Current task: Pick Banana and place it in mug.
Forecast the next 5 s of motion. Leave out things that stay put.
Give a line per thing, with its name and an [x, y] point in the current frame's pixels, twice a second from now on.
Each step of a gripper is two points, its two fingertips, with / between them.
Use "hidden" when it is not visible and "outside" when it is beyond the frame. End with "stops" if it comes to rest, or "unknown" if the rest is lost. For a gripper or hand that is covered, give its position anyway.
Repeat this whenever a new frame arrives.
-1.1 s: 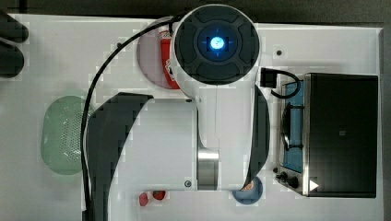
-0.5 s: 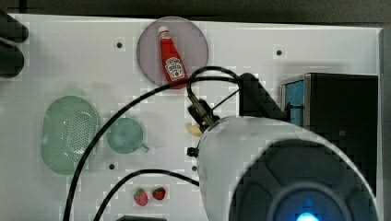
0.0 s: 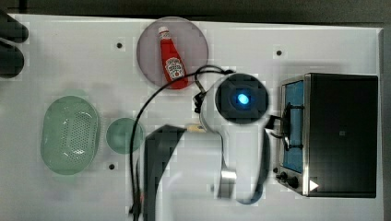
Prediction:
peeled yellow toy banana: [203, 126] [203, 126] [203, 126] [203, 126] [205, 122] [217, 112] [220, 104] [177, 111] [125, 123] [118, 128] [127, 128]
gripper: [224, 138]/[204, 109] [216, 154]/[200, 131] [213, 140]/[197, 120] [205, 146]/[193, 130] [203, 138]/[197, 130] [213, 141]/[206, 131] [220, 131]/[211, 118] [173, 141]/[163, 128] [112, 150]/[104, 140] [111, 154]/[104, 143] [123, 152]/[117, 138]

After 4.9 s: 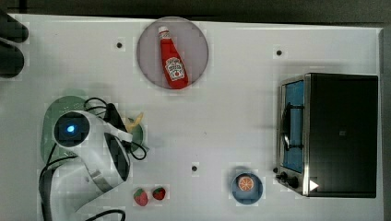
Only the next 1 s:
gripper: [117, 148]/[111, 136] [127, 154]/[117, 130] [114, 130]/[101, 102]

